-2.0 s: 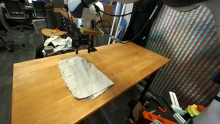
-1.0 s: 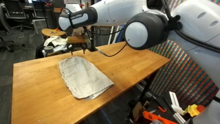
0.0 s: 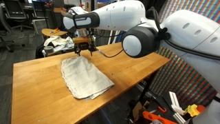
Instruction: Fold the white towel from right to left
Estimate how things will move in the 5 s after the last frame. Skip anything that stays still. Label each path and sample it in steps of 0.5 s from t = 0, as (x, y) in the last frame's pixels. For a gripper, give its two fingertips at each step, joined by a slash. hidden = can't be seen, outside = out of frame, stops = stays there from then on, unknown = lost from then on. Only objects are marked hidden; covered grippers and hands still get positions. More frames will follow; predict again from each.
gripper: (92, 56)/(81, 58) (90, 55)/(79, 55) (91, 58)/(81, 59) (94, 57)/(84, 58) (98, 58)/(88, 59) (94, 56)/(83, 56) (90, 60)/(80, 59) (89, 60)/(79, 59) (91, 56)/(82, 54) (91, 55)/(81, 54) (89, 55)/(79, 54)

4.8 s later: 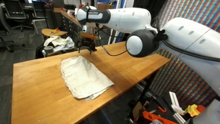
gripper: (90, 54)/(80, 53) (87, 57)/(76, 57) (85, 60)/(73, 60) (83, 63)/(72, 64) (82, 61)/(71, 63) (83, 59)/(73, 61) (86, 58)/(76, 60) (89, 57)/(80, 59) (89, 55)/(79, 56) (93, 44)/(83, 44) (99, 42)/(90, 42)

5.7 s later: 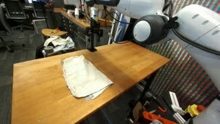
gripper: (99, 42)/(90, 42) (96, 42)/(87, 42) (86, 41)/(76, 41) (75, 41)/(65, 43) (80, 50)/(71, 54) (86, 55)/(78, 60) (87, 55)/(79, 60) (94, 53)/(87, 58) (105, 40)/(100, 43) (110, 37)/(105, 38) (108, 40)/(103, 40)

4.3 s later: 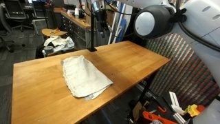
gripper: (109, 36)/(104, 38) (109, 39)/(104, 40) (108, 41)/(103, 41) (114, 42)/(111, 43) (119, 40)/(116, 39) (122, 40)/(119, 39) (121, 40)/(118, 40) (116, 39)/(114, 40) (109, 39)/(107, 40) (103, 36)/(100, 37) (103, 37)/(99, 38)

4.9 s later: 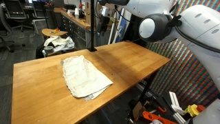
gripper: (103, 36)/(99, 37) (103, 37)/(99, 38) (103, 38)/(100, 39) (102, 43)/(98, 43) (97, 45)/(93, 44) (90, 46)/(83, 46) (88, 52)/(81, 52) (84, 54)/(77, 55) (76, 56)/(69, 59) (68, 60)/(62, 65) (69, 62)/(64, 67)

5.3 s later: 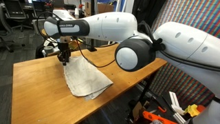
gripper: (68, 63)/(65, 65) (66, 65)/(65, 65) (61, 66)/(60, 67) (56, 64)/(56, 66) (62, 60)/(60, 66) (61, 63)/(60, 68) (61, 64)/(60, 66) (57, 65)/(57, 66) (59, 58)/(57, 63) (77, 51)/(77, 54) (87, 56)/(89, 57)

